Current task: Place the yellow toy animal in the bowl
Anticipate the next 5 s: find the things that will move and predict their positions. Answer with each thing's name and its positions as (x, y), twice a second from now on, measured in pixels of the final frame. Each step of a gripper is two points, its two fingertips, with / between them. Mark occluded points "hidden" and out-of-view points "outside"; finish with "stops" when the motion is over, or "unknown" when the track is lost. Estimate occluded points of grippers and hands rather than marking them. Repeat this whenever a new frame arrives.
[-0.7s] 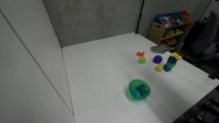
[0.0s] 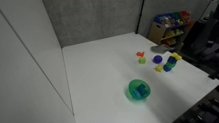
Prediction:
yellow toy animal: (177, 56) (177, 56) (177, 56) (177, 56) (177, 56) (177, 56) (177, 56) (177, 56) (176, 56) (177, 54) (172, 55)
gripper: (216, 40)/(210, 47) (197, 39)/(188, 44) (187, 41)/(176, 43) (187, 43)/(176, 44) (185, 49)/(174, 50) (183, 55)/(172, 56) (183, 56)/(173, 57) (183, 57)/(173, 59) (181, 59)/(174, 60) (182, 58)/(177, 59) (178, 54)/(173, 56)

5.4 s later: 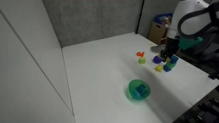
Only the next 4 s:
yellow toy animal: (164, 58) (152, 67) (149, 70) (147, 72) (145, 79) (141, 87) (136, 92) stops
gripper: (169, 60)/(164, 62) (157, 69)/(153, 72) (154, 72)/(150, 75) (152, 73)/(149, 77) (148, 80)/(145, 83) (148, 86)/(143, 92) (152, 77)/(145, 83) (163, 63)/(155, 67) (174, 49)/(165, 53)

